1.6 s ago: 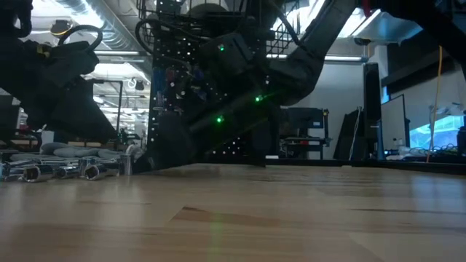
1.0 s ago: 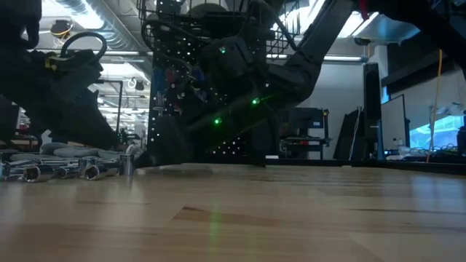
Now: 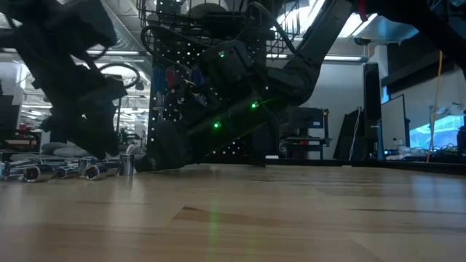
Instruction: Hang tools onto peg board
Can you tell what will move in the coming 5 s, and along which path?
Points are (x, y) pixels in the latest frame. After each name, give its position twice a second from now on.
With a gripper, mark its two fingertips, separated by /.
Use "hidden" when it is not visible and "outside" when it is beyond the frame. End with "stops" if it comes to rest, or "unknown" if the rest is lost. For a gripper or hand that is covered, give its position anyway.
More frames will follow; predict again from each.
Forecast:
left gripper: (102, 159)/(116, 155) (107, 159)/(118, 154) (112, 158)/(120, 153) (116, 157)/(122, 152) (121, 156)/(127, 148) (104, 162)/(112, 158) (106, 163)/(115, 161) (109, 163)/(118, 161) (111, 164)/(120, 160) (113, 164)/(122, 160) (120, 164)/(128, 157)
right gripper: (135, 169)/(136, 162) (135, 169)/(136, 163) (135, 169)/(137, 163) (135, 170)/(137, 163) (135, 170)/(137, 163) (135, 170)/(137, 163) (136, 170)/(137, 163) (140, 170)/(139, 162) (145, 170)/(141, 162) (140, 170)/(141, 162) (136, 170)/(137, 164)

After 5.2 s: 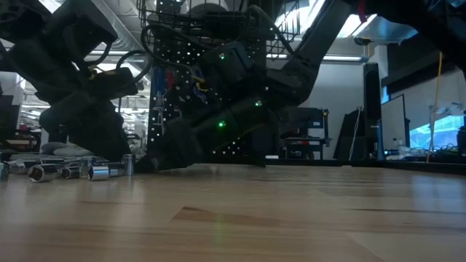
left gripper: (122, 164)/(131, 156) (133, 139)/(138, 135) (145, 110)/(151, 103) (146, 103)/(151, 94) (145, 104)/(151, 95) (145, 105)/(151, 95) (134, 119)/(141, 110) (128, 126)/(135, 118) (122, 134)/(128, 127) stops
right gripper: (134, 170)/(136, 164) (151, 142)/(153, 136) outside outside outside outside (216, 76)/(215, 67) (182, 126)/(175, 116) (133, 160)/(137, 153) (120, 166)/(127, 160) (118, 167)/(123, 161)

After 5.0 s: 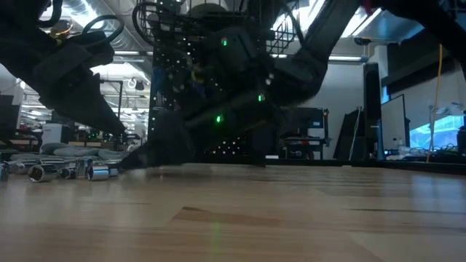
right gripper: (118, 167)/(123, 161) (157, 63)/(160, 57) outside outside outside outside (236, 52)/(229, 39) (172, 110)/(175, 97) (108, 168)/(122, 154) (91, 178)/(104, 167) (87, 177)/(95, 170)

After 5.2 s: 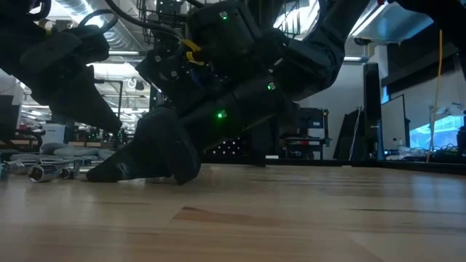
large chrome socket: (43, 172) (43, 172) (43, 172) (43, 172) (43, 172) (43, 172) (43, 172) (43, 172) (41, 173) (35, 173) (31, 173)
stout chrome socket: (82, 169) (82, 169) (82, 169) (82, 169) (82, 169) (82, 169) (82, 169) (82, 169) (79, 169) (69, 169) (62, 170)
small chrome socket: (70, 172) (70, 172) (70, 172) (70, 172) (70, 172) (70, 172) (70, 172) (70, 172) (66, 172) (57, 172) (49, 172)
long chrome socket: (103, 169) (103, 169) (103, 169) (103, 169) (103, 169) (103, 169) (103, 169) (103, 169) (100, 169) (93, 169) (87, 169)
right gripper: (86, 177)/(92, 171) outside outside outside outside outside (206, 46)/(206, 36) (147, 111)/(152, 102) (105, 154)/(114, 147) (92, 166)/(100, 160) (82, 175)/(89, 170)

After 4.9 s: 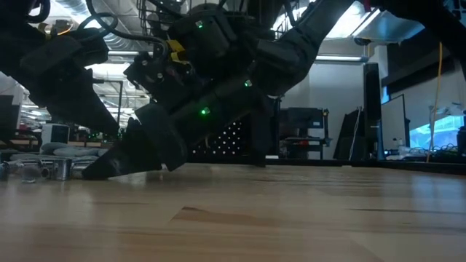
left gripper: (115, 136)/(119, 128) (115, 136)/(120, 128) (116, 136)/(120, 128) (116, 136)/(120, 128) (116, 136)/(120, 128) (121, 134)/(126, 125) (130, 130)/(135, 121) (83, 104)/(80, 95) (54, 92)/(46, 84) (54, 100)/(45, 93) (53, 108)/(44, 102)
right gripper: (82, 175)/(89, 170) outside outside outside outside outside (303, 16)/(309, 9) (292, 47)/(295, 56) (286, 66)/(287, 84) stops

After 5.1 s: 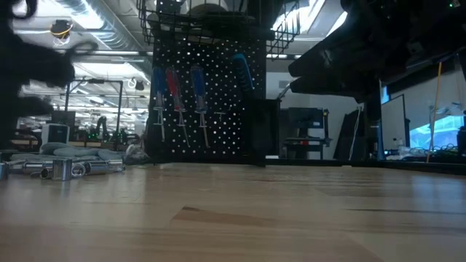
left gripper: (53, 110)/(44, 103) outside outside outside outside outside outside (38, 127)/(45, 122) (34, 147)/(42, 143) (29, 170)/(38, 167) (28, 175)/(38, 172)
right gripper: (288, 69)/(290, 87) (288, 69)/(290, 87) (288, 69)/(290, 87) (288, 69)/(290, 87) (288, 69)/(290, 87) (289, 69)/(290, 87) (289, 69)/(290, 87) (290, 73)/(291, 90) (291, 75)/(292, 92) (291, 77)/(293, 94) (292, 79)/(293, 96)

